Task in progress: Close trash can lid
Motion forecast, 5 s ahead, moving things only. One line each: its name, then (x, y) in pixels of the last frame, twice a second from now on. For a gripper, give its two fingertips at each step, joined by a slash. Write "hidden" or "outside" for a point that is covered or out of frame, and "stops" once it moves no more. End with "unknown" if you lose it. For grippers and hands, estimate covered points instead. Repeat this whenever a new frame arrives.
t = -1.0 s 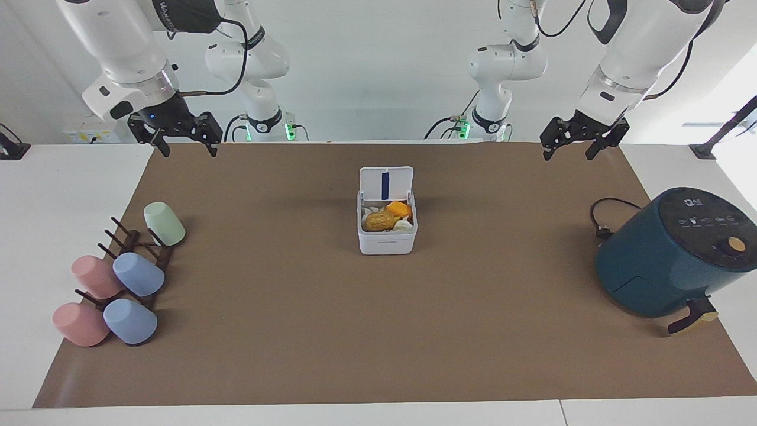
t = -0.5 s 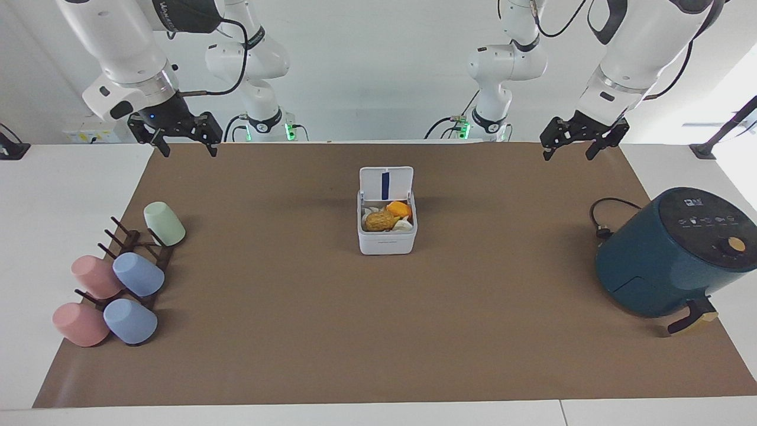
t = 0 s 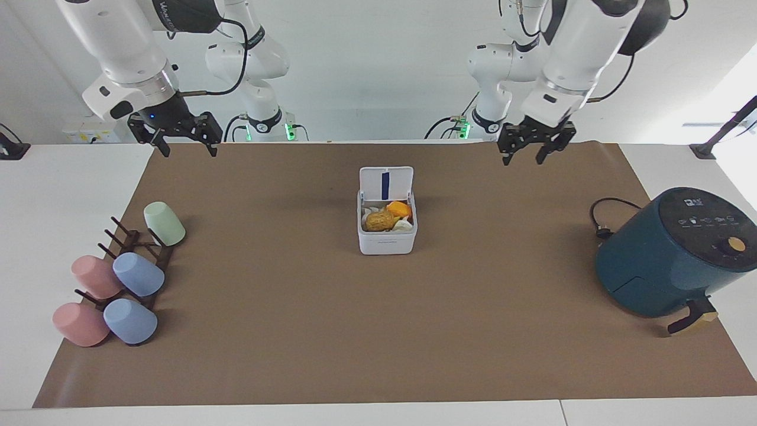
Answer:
white trash can lid: (386, 183) (386, 183) (386, 183) (387, 192) (387, 208) stops
robot's left gripper: (508, 162)/(540, 161) (408, 153)/(409, 153) (389, 168)/(389, 168) (390, 188)/(390, 188) (391, 218)/(392, 218) (392, 226)/(392, 226) (392, 226)/(392, 226) (442, 208)/(443, 208) (542, 178)/(572, 177) (564, 165)/(602, 165) (557, 162)/(597, 162)

